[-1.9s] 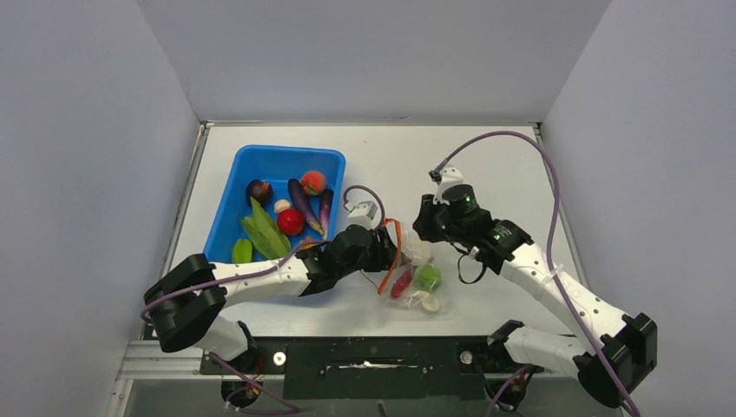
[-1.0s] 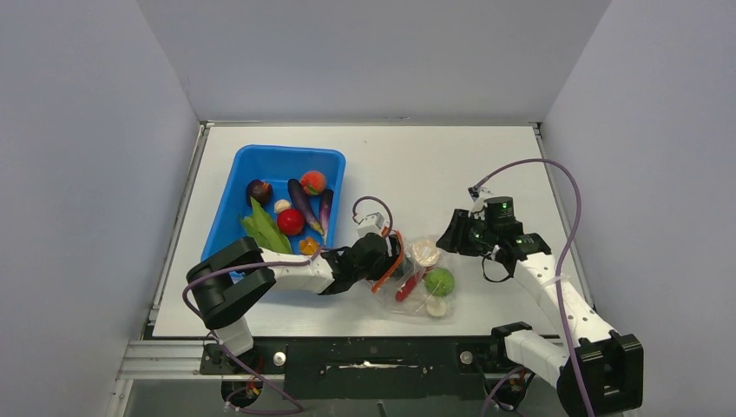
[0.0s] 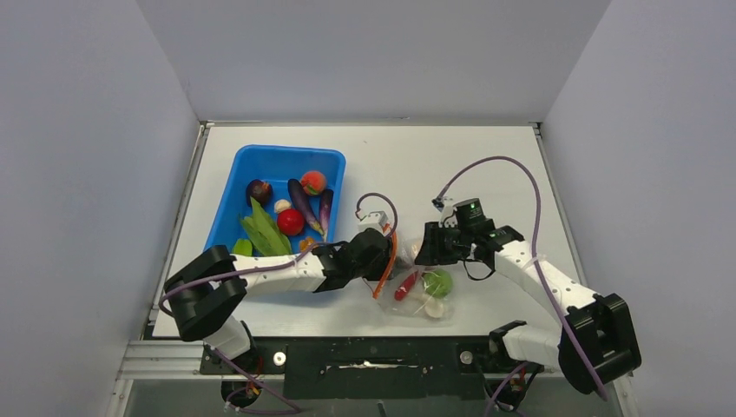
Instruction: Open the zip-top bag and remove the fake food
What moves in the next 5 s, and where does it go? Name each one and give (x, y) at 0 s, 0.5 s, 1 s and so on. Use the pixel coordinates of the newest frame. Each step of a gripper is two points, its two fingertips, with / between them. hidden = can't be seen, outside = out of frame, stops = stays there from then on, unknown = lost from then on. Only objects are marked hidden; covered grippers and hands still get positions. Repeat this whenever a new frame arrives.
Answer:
clear zip-top bag with orange seal: (414, 276) (407, 271) (400, 265) (394, 260) (394, 258) (394, 260) (399, 257) (407, 251) stops
dark red plum: (399, 266) hidden hidden hidden hidden hidden hidden (367, 231) hidden hidden hidden
red chili pepper: (407, 285) (399, 280) (392, 276) (385, 273) hidden (386, 267) hidden (405, 262) (407, 263) stops
white mushroom: (432, 306) (425, 302) (417, 297) (411, 293) hidden hidden hidden hidden hidden hidden hidden
cream garlic bulb: (419, 251) hidden hidden hidden hidden hidden hidden (415, 228) stops
robot's left gripper: (392, 270)/(401, 270) (384, 274)/(393, 275) (377, 263)/(386, 262) (381, 248)/(389, 246) (380, 248)/(389, 245) (373, 248)/(381, 245) (372, 248)/(381, 246) (360, 240)/(369, 238) (305, 205)/(312, 200) (276, 208)/(282, 202) (270, 200)/(283, 186)
robot's right gripper: (416, 261)/(425, 260) (422, 260)/(431, 260) (419, 235)/(433, 231) (369, 267)/(388, 258) (369, 255)/(383, 252) (376, 258)/(381, 257) (391, 261)/(394, 261) (410, 254)/(412, 254) stops

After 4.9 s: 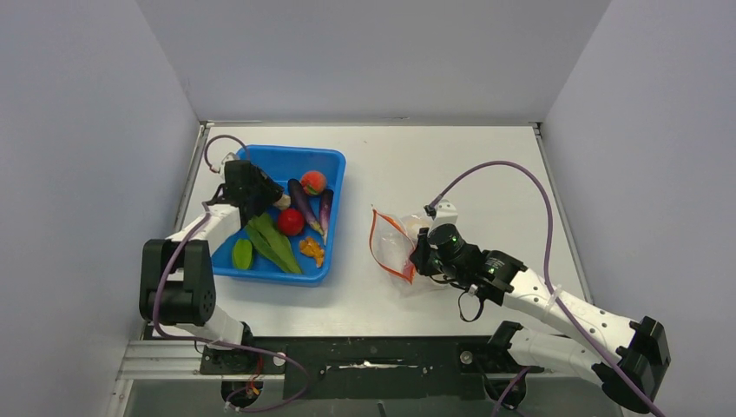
clear zip-top bag with orange seal: (409, 251) (409, 251) (410, 251) (412, 249) (414, 248) (408, 257) (401, 267) (402, 275) (403, 285) stops
red chili pepper: (411, 265) (411, 265) (411, 265) (412, 264) (413, 263) (405, 268) (394, 275) (395, 281) (396, 290) stops
green cabbage: hidden hidden hidden hidden hidden hidden (421, 276) (424, 282) (427, 290) stops
white mushroom: hidden hidden hidden hidden hidden hidden (410, 299) (414, 305) (419, 314) stops
cream garlic bulb: (419, 228) (419, 228) (419, 228) (422, 228) (425, 229) (423, 239) (421, 250) (422, 254) (421, 259) stops
robot's left gripper: (271, 201)/(282, 189) (266, 188)/(282, 171) (333, 207)/(348, 201) (387, 232)/(397, 230) (395, 234)/(400, 233) (398, 243)/(402, 242) (396, 249)/(401, 247) (394, 265)/(405, 265) (390, 284)/(404, 287) (387, 289)/(401, 293) (386, 294)/(400, 298)
robot's right gripper: (412, 257)/(414, 256) (411, 257)/(414, 256) (410, 255)/(413, 255) (411, 248)/(413, 248) (410, 247)/(413, 247) (385, 250)/(389, 247) (425, 236)/(443, 232) (421, 268)/(436, 268) (422, 273)/(437, 274) (425, 277)/(450, 283) (423, 297)/(443, 307)

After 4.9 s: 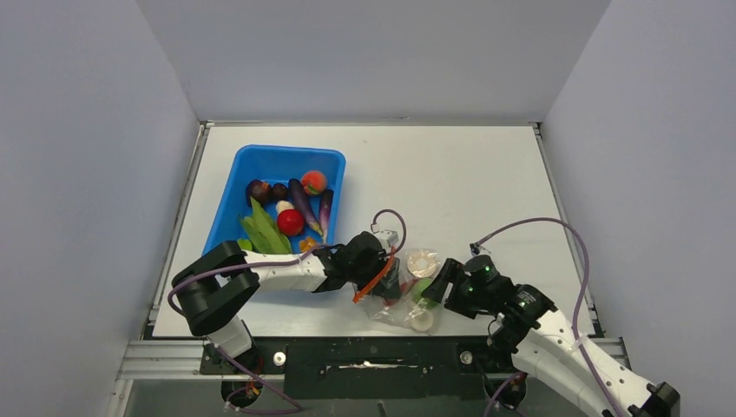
clear zip-top bag with orange seal: (403, 291) (405, 285) (405, 276) (400, 262) (398, 256) (403, 263) (407, 268) (415, 265) (421, 263) stops
red chili pepper: (398, 293) (397, 284) (393, 273) (386, 260) (383, 255) (389, 261) (396, 261) (406, 261) stops
green cabbage: (425, 293) (426, 282) (424, 270) (416, 254) (413, 247) (419, 255) (425, 260) (437, 260) (445, 260) stops
white mushroom: (421, 319) (424, 310) (425, 299) (420, 282) (417, 274) (421, 281) (425, 286) (437, 286) (444, 286) stops
cream garlic bulb: (421, 264) (415, 257) (407, 248) (397, 233) (393, 227) (402, 234) (408, 237) (422, 236) (432, 235) stops
robot's left gripper: (386, 292)/(401, 297) (387, 296)/(394, 299) (381, 290)/(394, 294) (383, 288)/(394, 291) (370, 268)/(376, 270) (382, 279)/(387, 281) (375, 277)/(389, 284) (383, 275)/(389, 278) (383, 273)/(394, 278) (396, 272)/(406, 276) (394, 274)/(401, 276)
robot's right gripper: (423, 295)/(445, 305) (423, 285)/(439, 294) (427, 276)/(448, 288) (423, 270)/(449, 285) (437, 240)/(466, 258) (424, 245)/(449, 257) (413, 252)/(439, 256) (427, 249)/(449, 256) (435, 252)/(456, 259) (432, 253)/(452, 259) (439, 253)/(460, 261)

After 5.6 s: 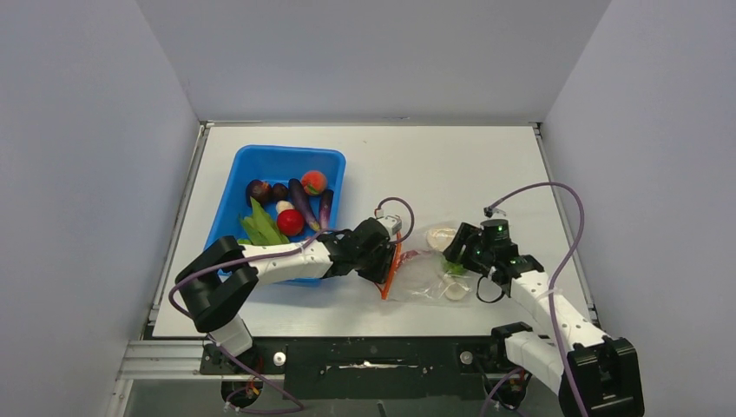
clear zip-top bag with orange seal: (429, 266) (427, 263) (427, 262) (427, 262) (427, 262) (427, 260) (430, 254) (440, 248) stops
red chili pepper: (405, 258) (403, 258) (402, 256) (401, 255) (400, 255) (400, 253) (399, 249) (388, 246) (345, 228) (308, 216) (307, 237)
cream garlic bulb: (442, 238) (430, 240) (424, 240) hidden hidden hidden hidden hidden hidden hidden hidden
robot's left gripper: (383, 276)/(390, 278) (383, 276)/(389, 279) (386, 271)/(392, 274) (388, 270)/(395, 272) (390, 269)/(397, 271) (391, 267)/(398, 269) (383, 268)/(390, 270) (364, 269)/(372, 271) (323, 225)/(331, 224) (303, 248)/(311, 245) (297, 258)/(316, 249)
robot's right gripper: (447, 253)/(468, 261) (444, 237)/(467, 243) (419, 249)/(434, 247) (400, 255)/(411, 252) (392, 257)/(400, 255) (393, 257)/(396, 256) (410, 249)/(412, 248) (425, 241)/(427, 242) stops

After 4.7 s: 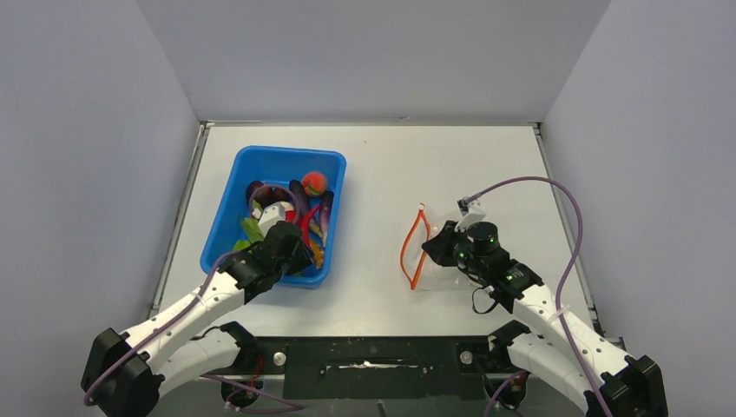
clear zip-top bag with orange seal: (439, 250) (440, 251) (440, 250) (430, 255) (419, 260) (411, 268) (404, 275) stops
red chili pepper: (308, 223) (306, 245) (305, 260) hidden hidden hidden hidden hidden (305, 249) stops
green cabbage: hidden hidden hidden hidden (445, 267) (437, 275) (430, 283) stops
white mushroom: hidden hidden hidden hidden (445, 291) (434, 300) (423, 309) stops
robot's left gripper: (304, 257)/(311, 254) (297, 255)/(316, 245) (362, 240)/(375, 239) (401, 249)/(410, 249) (407, 253)/(416, 251) (389, 257)/(401, 256) (386, 257)/(399, 256) (388, 264)/(402, 262) (400, 268)/(412, 264) stops
robot's right gripper: (424, 245)/(426, 245) (425, 247)/(427, 247) (426, 245)/(428, 245) (418, 242)/(420, 242) (408, 248)/(409, 247) (400, 256)/(403, 253) (426, 242)/(435, 242) (448, 248)/(454, 250) (437, 263)/(441, 264) (446, 246)/(452, 248) (434, 259)/(439, 261)

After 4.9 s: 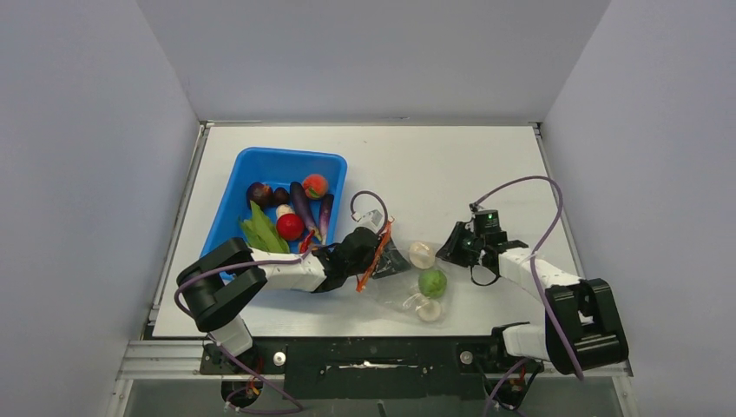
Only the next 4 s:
cream garlic bulb: (422, 255) (417, 257) (416, 258) (418, 257) (417, 257) (413, 259) (408, 262) (403, 263) (399, 265)
robot's right gripper: (437, 254)/(442, 257) (430, 261)/(434, 263) (429, 262)/(434, 264) (429, 260)/(434, 262) (437, 254)/(442, 256) (439, 244)/(445, 247) (418, 259)/(423, 261) (416, 256)/(420, 258) (423, 255)/(433, 257)

